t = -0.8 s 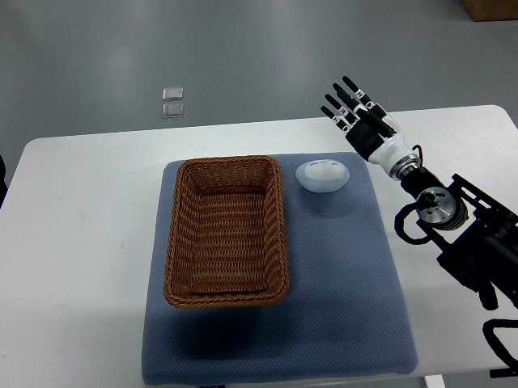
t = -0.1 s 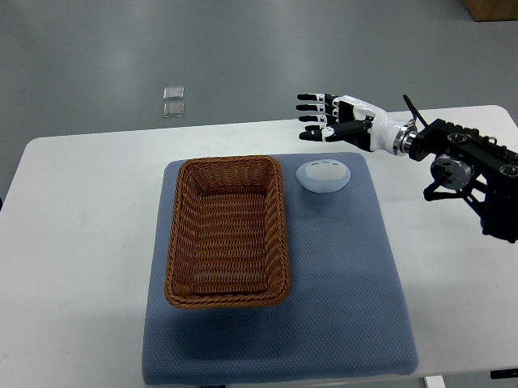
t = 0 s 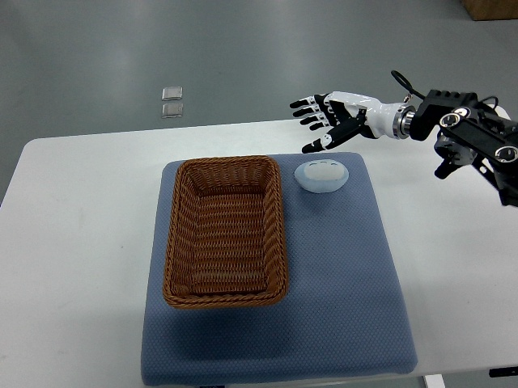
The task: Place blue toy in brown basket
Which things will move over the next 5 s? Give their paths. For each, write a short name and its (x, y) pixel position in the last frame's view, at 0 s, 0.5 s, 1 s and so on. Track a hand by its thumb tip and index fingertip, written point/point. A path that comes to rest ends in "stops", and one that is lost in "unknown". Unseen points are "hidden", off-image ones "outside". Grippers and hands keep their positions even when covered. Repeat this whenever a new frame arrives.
pale blue oval plush toy: (322, 175) (322, 175) (322, 175) (321, 175) (321, 159) (259, 138) (200, 197) (206, 212) (212, 224) (213, 229) (214, 229)
black and white robot hand: (303, 150)/(291, 105) (329, 161)/(297, 125) (328, 188)/(302, 151) (326, 194)/(303, 158) (318, 168)/(311, 137) (264, 148)/(250, 114) (205, 207)/(190, 176) (209, 222)/(194, 193) (221, 237)/(195, 205) (226, 213)/(192, 175) (262, 120)/(249, 81)

